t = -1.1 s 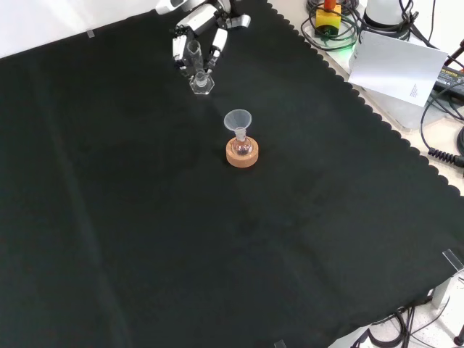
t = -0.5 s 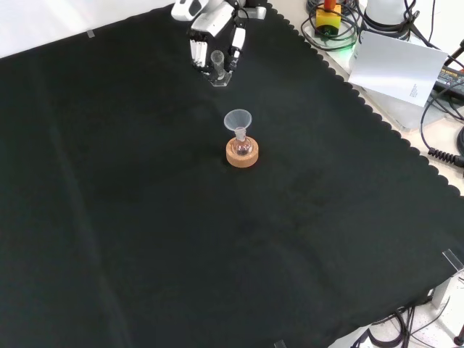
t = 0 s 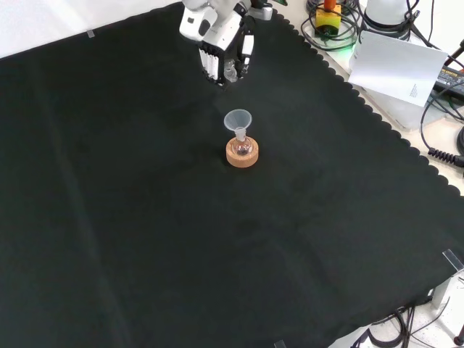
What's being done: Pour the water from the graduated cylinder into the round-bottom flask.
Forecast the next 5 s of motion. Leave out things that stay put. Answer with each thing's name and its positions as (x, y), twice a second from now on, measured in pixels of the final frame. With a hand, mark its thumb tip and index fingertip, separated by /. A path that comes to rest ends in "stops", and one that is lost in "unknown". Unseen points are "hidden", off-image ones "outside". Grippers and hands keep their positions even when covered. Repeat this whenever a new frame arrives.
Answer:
clear graduated cylinder: (230, 71) (233, 76) (233, 81) (233, 84) stops
white and black robot hand: (242, 73)/(222, 82) (245, 80)/(225, 92) (245, 83)/(226, 97) (245, 85)/(227, 99) (247, 83)/(230, 99) (248, 83)/(231, 99) (247, 83)/(231, 98) (247, 82)/(231, 97) stops

